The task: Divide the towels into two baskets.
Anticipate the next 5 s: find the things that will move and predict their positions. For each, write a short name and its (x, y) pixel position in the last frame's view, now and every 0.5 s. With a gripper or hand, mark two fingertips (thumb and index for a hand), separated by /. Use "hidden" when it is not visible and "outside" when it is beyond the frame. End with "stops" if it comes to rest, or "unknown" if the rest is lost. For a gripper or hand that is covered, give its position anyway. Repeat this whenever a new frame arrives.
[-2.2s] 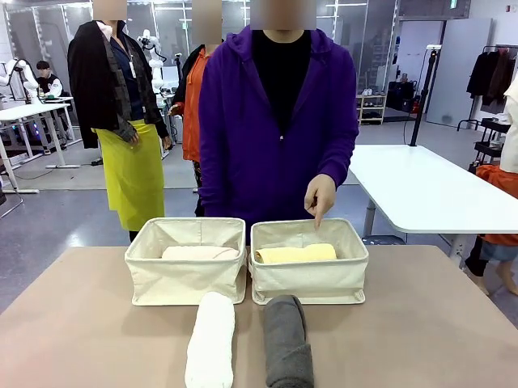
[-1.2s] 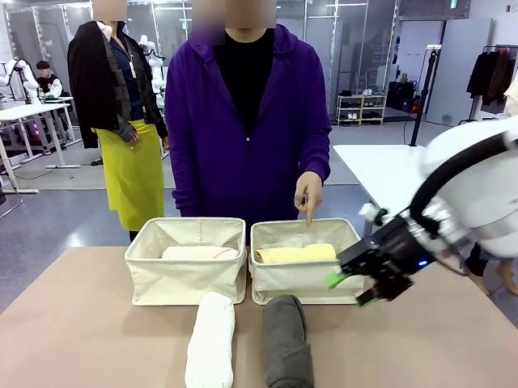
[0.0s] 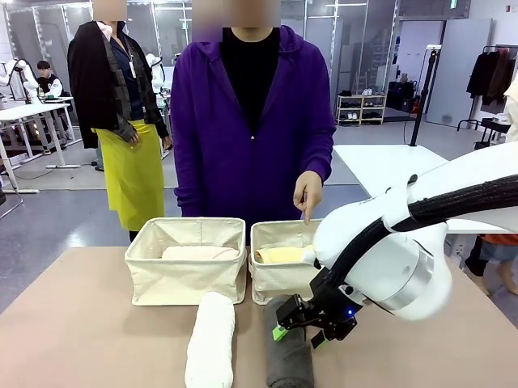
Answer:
dark gray rolled towel: (288, 343) (286, 343) (282, 343) (286, 343) (304, 326) (325, 305) (329, 281) (313, 237) (307, 233) (306, 245) (305, 251)
robot's right gripper: (312, 347)/(276, 336) (301, 351)/(269, 342) (288, 352)/(274, 348) (288, 350)/(276, 347) (314, 329)/(304, 335) (329, 300)/(322, 309) (333, 284)/(329, 294) (317, 228)/(320, 239) (308, 225)/(312, 234) (310, 240)/(313, 248) (306, 238)/(315, 259)

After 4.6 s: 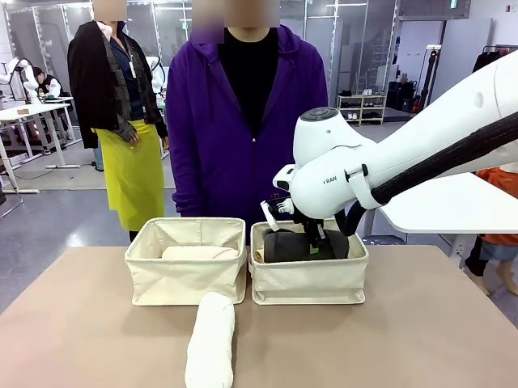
dark gray rolled towel: (306, 247) (305, 251) (304, 260) (303, 269) stops
robot's right gripper: (309, 242)/(313, 251) (305, 236)/(315, 259) (302, 231)/(312, 255) (303, 232)/(313, 256) (303, 232)/(313, 256) (305, 219)/(314, 245) (364, 242)/(370, 265) (465, 276)/(472, 275) outside outside outside

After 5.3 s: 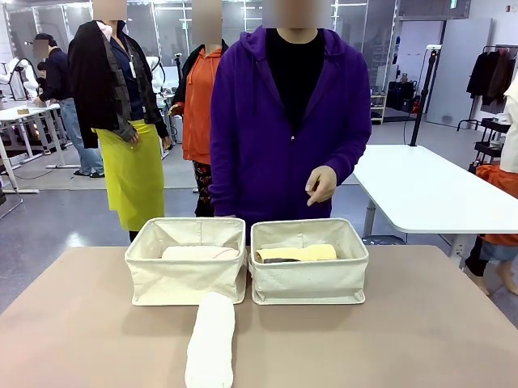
white rolled towel: (211, 342) (211, 342) (211, 342) (211, 342) (211, 342) (211, 342) (211, 342) (211, 342) (213, 342) (215, 341) (212, 325)
hand on the right: (307, 190)/(308, 205) (307, 204)/(316, 227) (304, 202)/(315, 226) (301, 203)/(313, 227) (296, 202)/(309, 227) stops
robot's left gripper: outside outside outside (29, 223)/(30, 251) (149, 266)/(125, 286) (193, 298)/(162, 316) (211, 317)/(179, 334) (225, 336)/(193, 353) (224, 345)/(202, 355) (217, 348)/(212, 351) (224, 332)/(215, 335)

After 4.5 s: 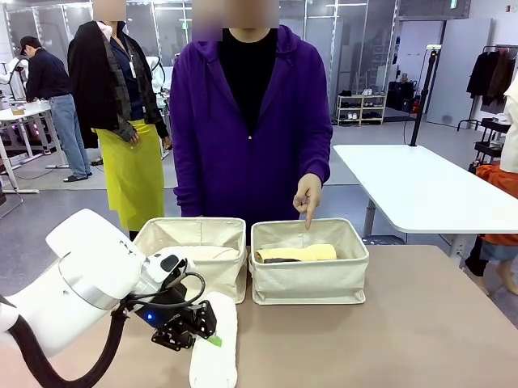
white rolled towel: (215, 341) (212, 325) (210, 310) (221, 291) (246, 264) (301, 217) (306, 228) (304, 237) (304, 242) stops
robot's left gripper: (217, 348)/(212, 351) (224, 332)/(215, 335) (211, 318)/(204, 315) (209, 324)/(202, 320) (233, 272)/(230, 264) (291, 216)/(290, 207) (297, 234)/(296, 226) (303, 247)/(302, 224) stops

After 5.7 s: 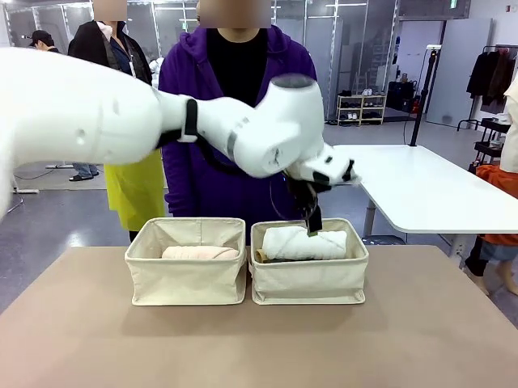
robot's left gripper: (312, 236)/(303, 209) (295, 210)/(273, 197) (295, 210)/(273, 197) (292, 207)/(268, 198) (281, 192)/(254, 194) (206, 143)/(190, 180) (31, 117)/(48, 173) outside outside outside outside

